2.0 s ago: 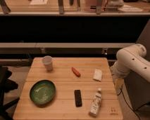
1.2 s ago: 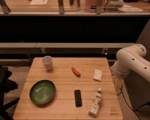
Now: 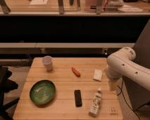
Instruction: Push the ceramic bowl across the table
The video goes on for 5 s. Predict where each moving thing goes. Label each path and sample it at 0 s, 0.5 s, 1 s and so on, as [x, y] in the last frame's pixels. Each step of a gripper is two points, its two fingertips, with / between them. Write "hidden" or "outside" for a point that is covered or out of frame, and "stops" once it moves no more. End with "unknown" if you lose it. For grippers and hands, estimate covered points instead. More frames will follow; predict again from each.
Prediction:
robot's right gripper: [111, 90]/[105, 72] [110, 91]/[102, 74] [106, 92]/[98, 75] [100, 93]/[91, 77] [97, 95]/[88, 78] [96, 96]/[86, 80] [91, 97]/[81, 81] [88, 98]/[77, 83] [84, 99]/[74, 86] [79, 96]/[75, 91] [77, 95]/[76, 94]

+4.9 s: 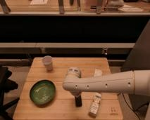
robot's right gripper: [77, 95]/[76, 93] [76, 95]/[75, 94] [76, 96]/[75, 95] [75, 96]/[74, 95] [74, 96]/[73, 95] [74, 96]/[73, 95] [73, 97]/[72, 96] [73, 97]/[72, 96] [72, 97]/[71, 96] stops

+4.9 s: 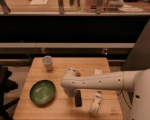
green ceramic bowl: [43, 93] [43, 93] [43, 93] [43, 93] [43, 93] [43, 93] [43, 93] [42, 92] [40, 92] stops
robot's right gripper: [71, 98]/[70, 97] [70, 97]/[69, 96] [68, 97]/[67, 96] [67, 96]/[66, 95] [65, 96]/[64, 95] [63, 96]/[62, 95] [60, 96]/[60, 95] [58, 96]/[57, 95] [56, 96]/[55, 95] [54, 95]/[53, 94] [55, 95]/[54, 94]

